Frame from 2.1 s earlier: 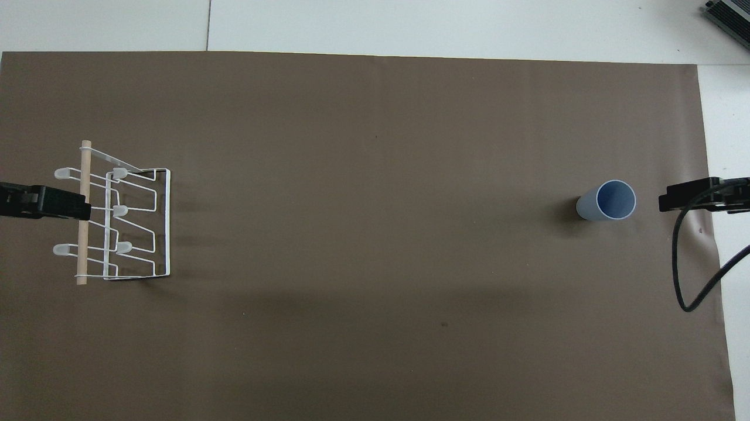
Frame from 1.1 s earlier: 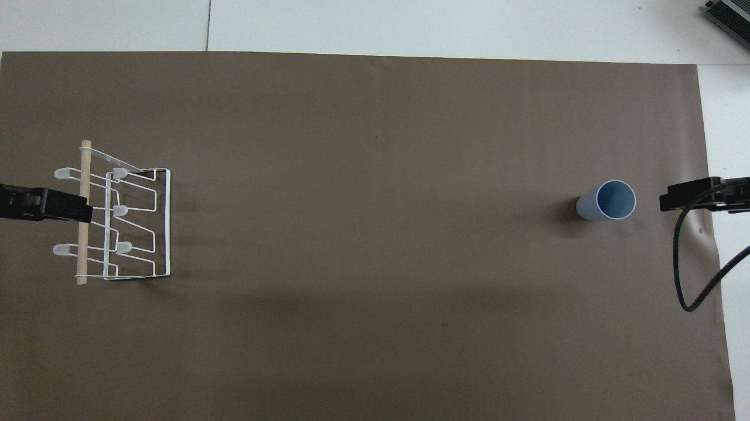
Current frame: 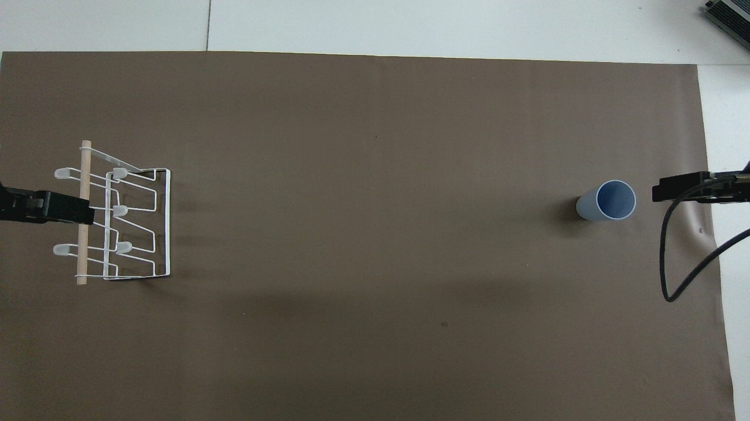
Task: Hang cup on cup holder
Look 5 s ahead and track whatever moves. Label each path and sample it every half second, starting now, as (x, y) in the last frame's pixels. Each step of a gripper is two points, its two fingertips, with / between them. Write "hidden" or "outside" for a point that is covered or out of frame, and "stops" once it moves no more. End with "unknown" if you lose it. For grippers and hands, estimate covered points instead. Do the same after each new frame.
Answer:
blue cup: (607, 201) (607, 201) (607, 201) (607, 201) (607, 201) (607, 201) (607, 201) (605, 201) (608, 197) (634, 186) (676, 183)
robot's left gripper: (86, 215)/(18, 213) (86, 215)/(18, 213) (86, 216)/(19, 214) (87, 218)/(20, 216) (85, 219)/(18, 217) (86, 219)/(18, 217) (87, 220)/(20, 218) (87, 222)/(20, 219) (89, 223)/(22, 221) (91, 224)/(25, 221) (94, 244)/(28, 245)
robot's right gripper: (722, 195)/(658, 194) (661, 191)/(606, 192) (630, 194)/(580, 195) (611, 191)/(567, 191) (601, 200)/(559, 202) (608, 204)/(574, 207) (598, 204)/(574, 207) (587, 205)/(583, 205) (588, 202)/(586, 202) (616, 185)/(614, 185) (663, 188)/(660, 189)

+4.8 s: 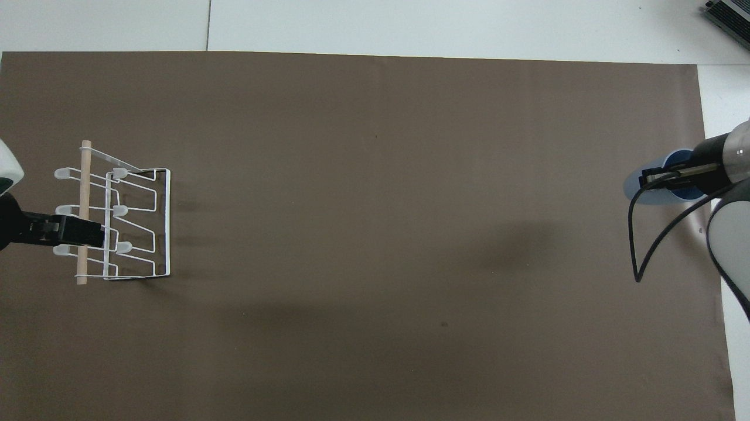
blue cup: (662, 178) (697, 191) (687, 193) (594, 203) (493, 216) (395, 235) (339, 256) (309, 260) (301, 260) stops
robot's left gripper: (95, 238)/(29, 235) (112, 260)/(50, 278) (135, 251)/(88, 292) (160, 232)/(131, 290) (175, 192)/(166, 259) (220, 185)/(213, 252) (245, 194)/(236, 261) (269, 211)/(257, 279) (278, 224)/(264, 295) (292, 224)/(279, 294) (291, 228)/(282, 282)
robot's right gripper: (648, 182)/(644, 182) (679, 195)/(675, 196) (671, 196)/(667, 197) (585, 202)/(582, 202) (482, 227)/(479, 228) (370, 244)/(367, 245) (319, 259)/(315, 259) (283, 260)/(279, 261) stops

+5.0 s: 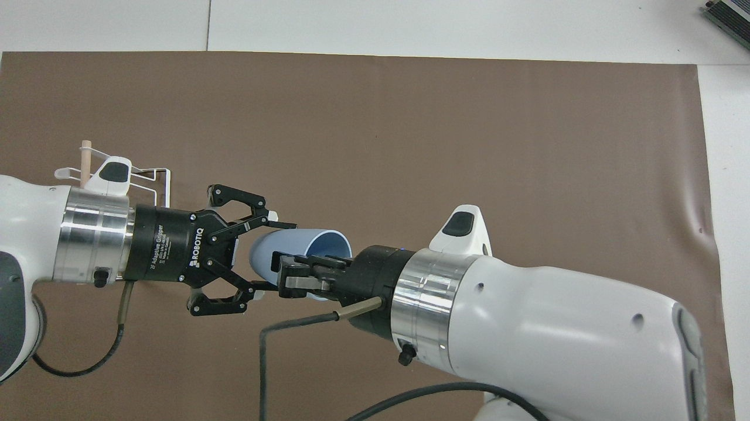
blue cup: (301, 263) (301, 264) (290, 262) (252, 257) (203, 245) (157, 220) (127, 193) (110, 171) (94, 161) (90, 161) (96, 167)
robot's left gripper: (291, 228)/(282, 281) (291, 228)/(282, 282) (285, 228)/(275, 281) (249, 230)/(237, 278) (197, 212)/(179, 254) (140, 188)/(114, 227) (113, 157)/(81, 192) (98, 129)/(66, 162) (89, 130)/(59, 162) (91, 136)/(60, 167) (99, 146)/(69, 176)
robot's right gripper: (281, 262)/(277, 262) (283, 262)/(275, 262) (312, 262)/(256, 262) (320, 259)/(257, 260) (381, 224)/(325, 245) (453, 219)/(399, 248) (529, 211)/(473, 238) (610, 212)/(549, 233) (694, 213)/(629, 222) (690, 223)/(627, 228) (689, 229)/(626, 235)

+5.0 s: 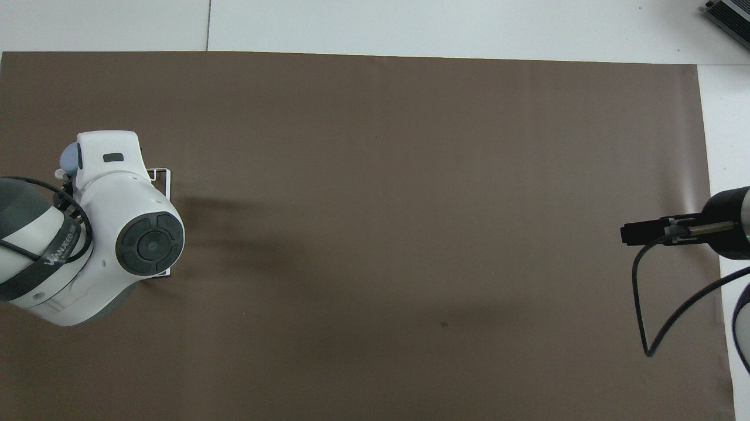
blue cup: (97, 167) (125, 177) (138, 179) stops
robot's left gripper: (99, 147)/(69, 176) (105, 146)/(68, 181) (110, 133)/(70, 172) (140, 120)/(109, 165) (158, 122)/(120, 165) (162, 168)/(106, 194) (137, 191)/(73, 198) (90, 207)/(20, 209) (79, 200)/(11, 203) (81, 211)/(15, 212) (74, 210)/(8, 211)
robot's right gripper: (689, 229)/(626, 235) (688, 227)/(626, 238) (699, 227)/(637, 236) (704, 228)/(641, 234) stops

